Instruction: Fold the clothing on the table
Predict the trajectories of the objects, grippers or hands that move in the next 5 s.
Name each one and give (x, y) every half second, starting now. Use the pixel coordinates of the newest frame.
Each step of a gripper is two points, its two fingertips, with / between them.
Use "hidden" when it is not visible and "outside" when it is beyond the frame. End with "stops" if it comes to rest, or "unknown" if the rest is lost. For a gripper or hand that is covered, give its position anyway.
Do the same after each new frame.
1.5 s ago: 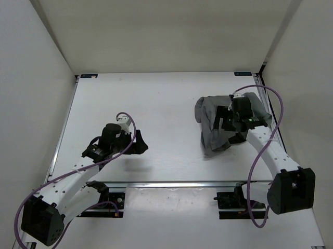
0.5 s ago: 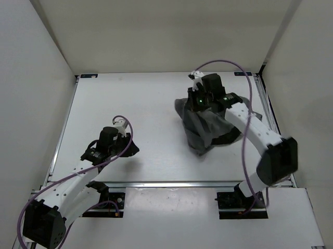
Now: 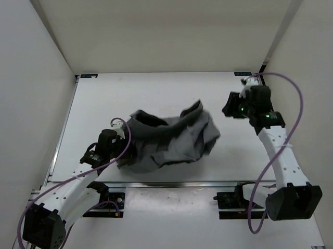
gray pleated skirt: (169, 140) (167, 149) (166, 157) (164, 163) (164, 163) (164, 163) (163, 162) (163, 162) (163, 162) (164, 161) (176, 157)
robot's left gripper: (135, 150)/(138, 150) (138, 142)/(145, 142) (151, 142)/(160, 144) (156, 137)/(164, 143) (158, 140)/(164, 145) (160, 144)/(160, 144) (159, 138)/(159, 138) (153, 140)/(160, 145) (155, 139)/(161, 145) (160, 139)/(160, 139) (149, 139)/(149, 139)
robot's right gripper: (222, 110)/(231, 110) (210, 128)/(220, 128) (196, 130)/(204, 129) (200, 131)/(209, 130) (202, 131)/(210, 130) (199, 129)/(207, 130) (196, 139)/(200, 139) (198, 138)/(198, 138) (198, 137)/(198, 137) (201, 136)/(201, 136) (214, 129)/(214, 129)

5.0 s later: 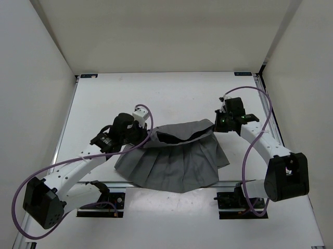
gray pleated skirt: (176, 157) (178, 156) (180, 156) (181, 156) (181, 156) (181, 156) (181, 156) (181, 157) (175, 158) (165, 159) (165, 159)
robot's left gripper: (150, 138)/(150, 138) (144, 151)/(144, 151) (152, 156)/(152, 156) (154, 154)/(158, 155) (153, 153)/(166, 155) (154, 151)/(161, 147) (153, 154)/(160, 149) (159, 150)/(159, 150) (141, 138)/(141, 138) (135, 156)/(135, 156) (137, 161)/(145, 154)
robot's right gripper: (214, 129)/(214, 129) (219, 134)/(223, 135) (218, 129)/(227, 130) (219, 128)/(219, 128) (219, 130)/(219, 130) (219, 127)/(219, 127) (219, 127)/(219, 127) (218, 131)/(218, 131) (221, 137)/(221, 137) (219, 138)/(224, 139) (206, 137)/(211, 138)

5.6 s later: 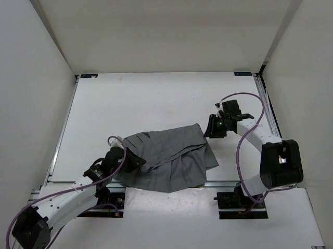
gray pleated skirt: (165, 159) (165, 159) (168, 154) (171, 149) (168, 159) (168, 159) (167, 159) (167, 158) (167, 158) (167, 158) (167, 155)
robot's left gripper: (144, 162)/(145, 161) (144, 161)/(144, 161) (146, 132)/(146, 132) (147, 151)/(147, 151) (142, 161)/(142, 161) (142, 161)/(142, 161) (142, 161)/(142, 161) (142, 161)/(142, 161) (141, 160)/(141, 160) (141, 160)/(141, 160) (140, 154)/(140, 154)
robot's right gripper: (204, 136)/(209, 137) (201, 137)/(203, 138) (207, 112)/(207, 112) (209, 146)/(209, 146) (206, 152)/(213, 154) (205, 150)/(208, 151) (206, 154)/(210, 156) (202, 154)/(202, 154) (202, 151)/(204, 152) (201, 153)/(204, 154) (203, 150)/(203, 150)

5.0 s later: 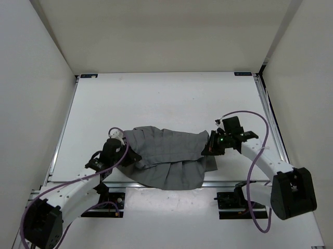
gray pleated skirt: (166, 158) (179, 88) (172, 127) (172, 143) (174, 138) (175, 127) (178, 123) (178, 124) (178, 129) (178, 134) (177, 137)
robot's left gripper: (140, 157)/(140, 157) (154, 64)/(154, 64) (147, 160)/(147, 160) (139, 164)/(139, 164) (140, 137)/(140, 137) (142, 125)/(142, 125) (145, 108)/(149, 104) (148, 105)/(148, 105) (150, 127)/(150, 127) (148, 145)/(148, 145) (129, 131)/(131, 130)
robot's right gripper: (202, 152)/(202, 152) (226, 66)/(226, 66) (209, 157)/(209, 157) (206, 181)/(206, 181) (212, 144)/(212, 144) (208, 129)/(208, 129) (212, 114)/(215, 116) (202, 119)/(202, 119) (196, 130)/(196, 130) (199, 146)/(201, 146) (211, 135)/(226, 140)

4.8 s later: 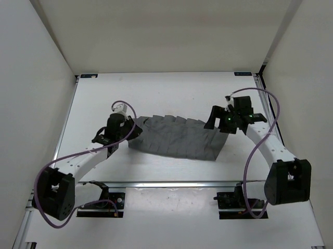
gray pleated skirt: (177, 137) (175, 137) (172, 137) (170, 137) (169, 137) (169, 137) (177, 137) (182, 140) stops
robot's left gripper: (140, 130)/(141, 130) (129, 138)/(129, 138) (129, 142)/(129, 142) (136, 147)/(136, 147) (149, 155)/(149, 155) (148, 154)/(148, 154) (148, 144)/(148, 144) (180, 137)/(180, 137) (188, 133)/(188, 133) (189, 131)/(189, 131) (185, 127)/(185, 127)
robot's right gripper: (205, 127)/(219, 130) (212, 145)/(225, 152) (207, 136)/(217, 143) (202, 144)/(202, 144) (214, 133)/(214, 133) (175, 134)/(175, 134) (210, 128)/(210, 128) (214, 139)/(214, 139) (214, 142)/(214, 142) stops

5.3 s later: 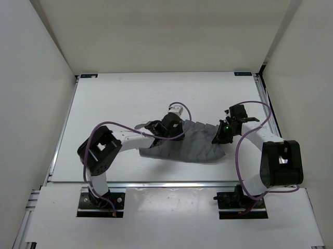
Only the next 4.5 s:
gray pleated skirt: (181, 142) (182, 138) (182, 134) (182, 133) (183, 133) (180, 132) (176, 133) (172, 134) (170, 132) (169, 134)
robot's left gripper: (184, 135)/(184, 135) (184, 133)/(184, 133) (187, 135)/(187, 135) (173, 123)/(173, 123) (143, 137)/(143, 137) (160, 144)/(160, 144) (160, 146)/(160, 146) (149, 141)/(149, 141) (153, 128)/(153, 128) (152, 152)/(152, 152)
robot's right gripper: (213, 142)/(213, 142) (213, 142)/(213, 142) (207, 126)/(207, 126) (208, 124)/(208, 124) (208, 122)/(208, 122) (190, 120)/(190, 120) (167, 131)/(167, 131) (161, 123)/(164, 124) (181, 121)/(182, 121) (184, 125)/(185, 125)

